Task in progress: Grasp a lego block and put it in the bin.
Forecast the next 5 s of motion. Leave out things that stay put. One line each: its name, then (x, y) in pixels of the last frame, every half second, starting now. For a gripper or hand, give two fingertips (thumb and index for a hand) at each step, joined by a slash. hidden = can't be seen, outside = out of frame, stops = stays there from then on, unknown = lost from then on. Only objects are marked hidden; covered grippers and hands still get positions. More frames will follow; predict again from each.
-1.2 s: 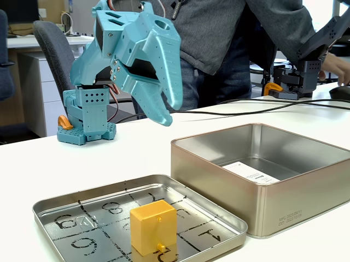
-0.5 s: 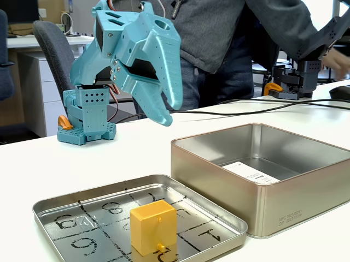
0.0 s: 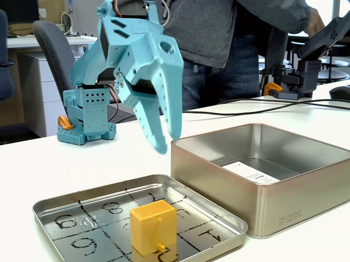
yellow lego block: (153, 228) (153, 228) (153, 228) (155, 228) (156, 228) (164, 192) (212, 126) (271, 108) (271, 164) (268, 179) (275, 180)
teal robot gripper: (162, 152)/(176, 138) (145, 183)/(169, 172) (132, 209)/(164, 203) (140, 217)/(166, 220) (149, 224)/(169, 236) (156, 187)/(177, 196) (201, 129)/(228, 126) (257, 119)/(289, 107) (255, 166)/(287, 167) (247, 170)/(285, 162) (229, 133)/(266, 112)
human hand: (309, 41)/(320, 37) (305, 43)/(319, 38) (302, 45)/(317, 39) (303, 44)/(319, 40) (304, 44)/(320, 40) (305, 43)/(321, 38) (301, 42)/(316, 38) (296, 44)/(312, 40) stops

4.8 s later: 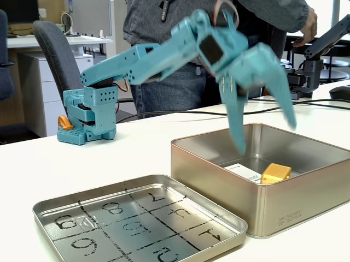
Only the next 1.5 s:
teal robot gripper: (242, 153)/(294, 128) (209, 104)/(224, 88) (205, 164)/(216, 151) (214, 158)/(224, 145)

